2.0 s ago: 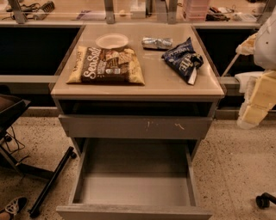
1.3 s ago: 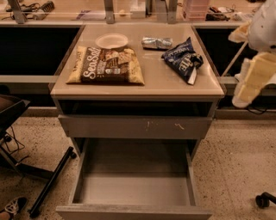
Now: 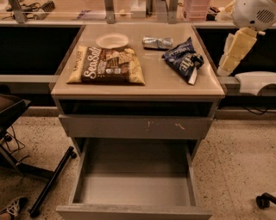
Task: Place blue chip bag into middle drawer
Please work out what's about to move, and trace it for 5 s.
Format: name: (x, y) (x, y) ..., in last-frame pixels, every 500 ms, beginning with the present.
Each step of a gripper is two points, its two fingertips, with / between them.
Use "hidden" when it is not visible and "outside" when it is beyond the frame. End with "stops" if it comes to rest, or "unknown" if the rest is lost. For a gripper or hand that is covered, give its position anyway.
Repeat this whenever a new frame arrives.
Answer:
blue chip bag: (184, 60) (184, 60) (184, 60) (183, 60) (182, 59) (182, 60) (181, 61) (184, 56) (185, 43) (184, 52) (188, 74)
robot gripper: (222, 73)/(216, 18) (205, 69)/(200, 22) (196, 71)/(196, 33) (190, 76)/(193, 42) (184, 79)/(188, 48) (182, 76)/(186, 53) (181, 72)/(183, 58) (184, 61)/(187, 53) (185, 48)/(189, 37) (186, 57)/(190, 45) (190, 79)/(194, 68)

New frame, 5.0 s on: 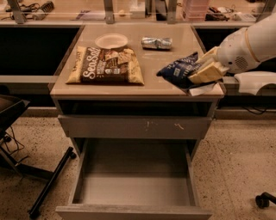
blue chip bag: (188, 74) (191, 89) (194, 104) (193, 129) (191, 135) (183, 145) (176, 148) (166, 166) (159, 176) (157, 179) (159, 181)
robot gripper: (190, 79)/(194, 68) (193, 95)/(197, 84) (196, 110)/(200, 99) (196, 134)/(199, 123) (194, 141)/(198, 129) (186, 151)/(190, 140) (178, 154)/(182, 144) (168, 171)/(171, 162) (161, 180)/(164, 171) (158, 184)/(162, 175) (159, 185)/(163, 177)

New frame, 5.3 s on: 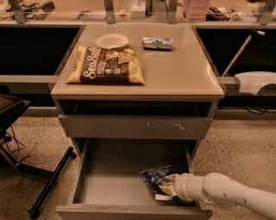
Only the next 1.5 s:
robot gripper: (160, 186)/(163, 179) (161, 184)/(165, 176) (161, 183)/(166, 176) (158, 186)/(168, 172)

